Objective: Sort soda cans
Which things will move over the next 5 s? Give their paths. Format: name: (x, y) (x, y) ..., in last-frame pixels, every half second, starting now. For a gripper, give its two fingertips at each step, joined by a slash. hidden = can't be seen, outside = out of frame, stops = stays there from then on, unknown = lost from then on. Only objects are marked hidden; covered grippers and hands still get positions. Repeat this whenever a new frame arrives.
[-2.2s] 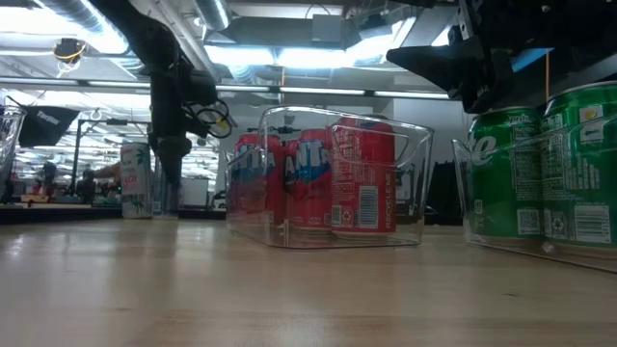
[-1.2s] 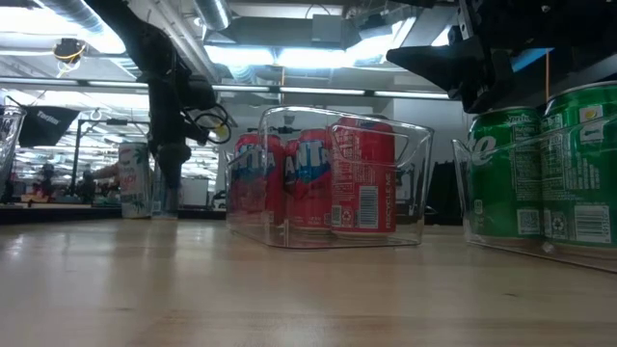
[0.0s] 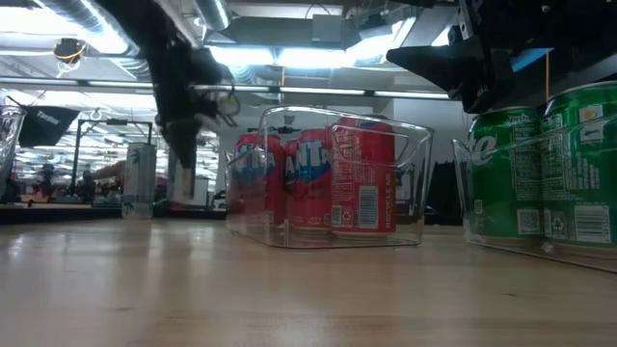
slim white can: (182, 166) (165, 83) (126, 14) (29, 0) hidden hidden hidden hidden hidden hidden hidden
robot's left gripper: (183, 156)/(186, 160) (193, 90)/(199, 79) (128, 22)/outside outside outside outside outside outside outside outside outside

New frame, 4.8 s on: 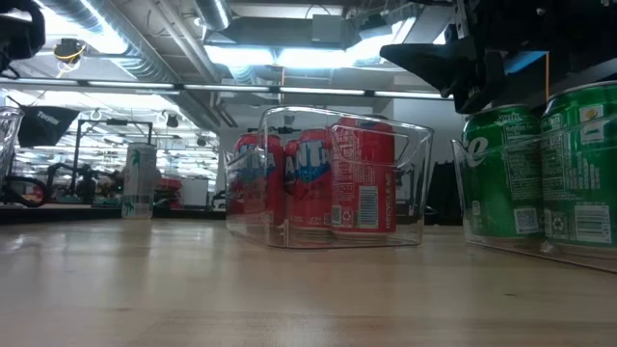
robot's left gripper: (33, 14)/outside outside (143, 4)/outside (141, 47)/(165, 53) (137, 49)/(170, 58) (135, 76)/(170, 83) (124, 126)/(162, 134) (121, 134)/(159, 142) (123, 138)/(160, 146) (123, 149)/(159, 160) (125, 147)/(163, 156)

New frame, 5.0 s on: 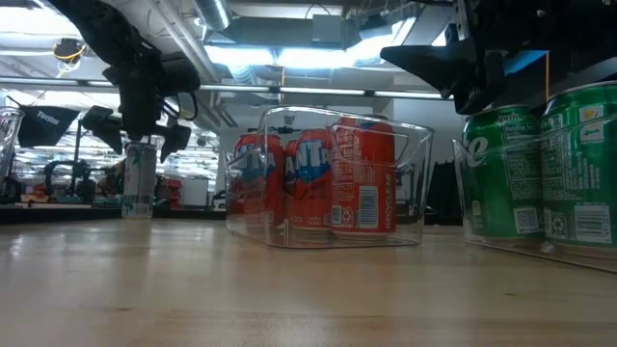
slim white can with palm print: (139, 181) (138, 181) (138, 181) (146, 176) (159, 167) (187, 141) (197, 86) (157, 24) hidden hidden hidden
robot's left gripper: (125, 147)/(163, 156) (122, 148)/(159, 160) (127, 149)/(158, 158) (130, 152)/(155, 160) (148, 140)/(171, 147) (188, 115)/(207, 116) (202, 65)/(210, 51) outside outside outside outside

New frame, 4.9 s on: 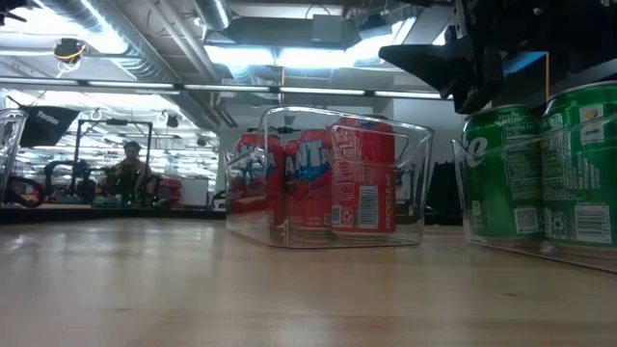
robot's right gripper: (365, 84)/(359, 20) (364, 81)/(359, 19) (364, 79)/(360, 18) (364, 79)/(360, 17) (364, 79)/(360, 17) (364, 79)/(360, 17) (364, 79)/(360, 17) (361, 61)/(361, 2) (357, 55)/outside (325, 24)/outside (350, 8)/outside

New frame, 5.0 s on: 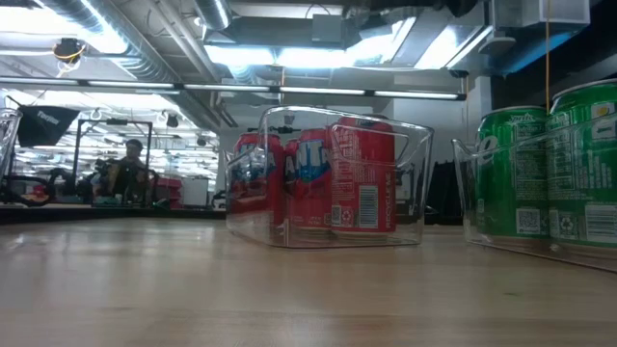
clear plastic bin: (330, 178) (330, 178) (326, 177) (307, 172) (289, 166) (263, 159) (231, 148) (289, 152) (310, 150) (307, 151) (305, 152)
red Fanta can: (363, 176) (363, 176) (361, 175) (348, 169) (334, 164) (322, 156) (325, 141) (376, 134) (385, 139) stops
red Fanta can: (320, 181) (320, 181) (317, 180) (302, 177) (286, 173) (274, 169) (290, 165) (346, 164) (355, 167) stops
red Fanta can: (258, 181) (258, 181) (255, 181) (236, 177) (217, 174) (202, 171) (219, 171) (280, 172) (284, 175) stops
robot's left gripper: outside (282, 69)/(280, 31) (296, 139)/(295, 118) (297, 145)/(295, 129) (269, 136)/(267, 135) (61, 84)/(49, 80) outside (74, 72)/(36, 64) (162, 46)/(78, 13) outside (219, 8)/(213, 1)
robot's right gripper: (350, 8)/outside (370, 34)/outside (373, 34)/outside (375, 36)/outside (375, 37)/outside (383, 28)/outside (385, 24)/outside (385, 24)/outside (385, 24)/outside (359, 7)/outside (343, 20)/outside

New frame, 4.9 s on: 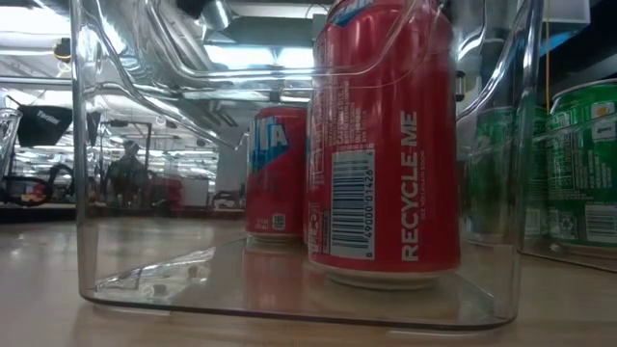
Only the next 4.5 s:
robot's left gripper: outside (189, 21)/(186, 16) (165, 40)/(161, 35) (151, 54)/(145, 48) (146, 57)/(140, 51) (146, 57)/(140, 51) (143, 54)/(136, 48) (160, 85)/(156, 80) (163, 89)/(160, 84) (163, 89)/(160, 84)
robot's right gripper: (343, 26)/outside (383, 20)/outside (426, 37)/outside (441, 80)/(438, 38) (450, 69)/(456, 30) (466, 77)/(474, 39) (466, 106)/(466, 63) stops

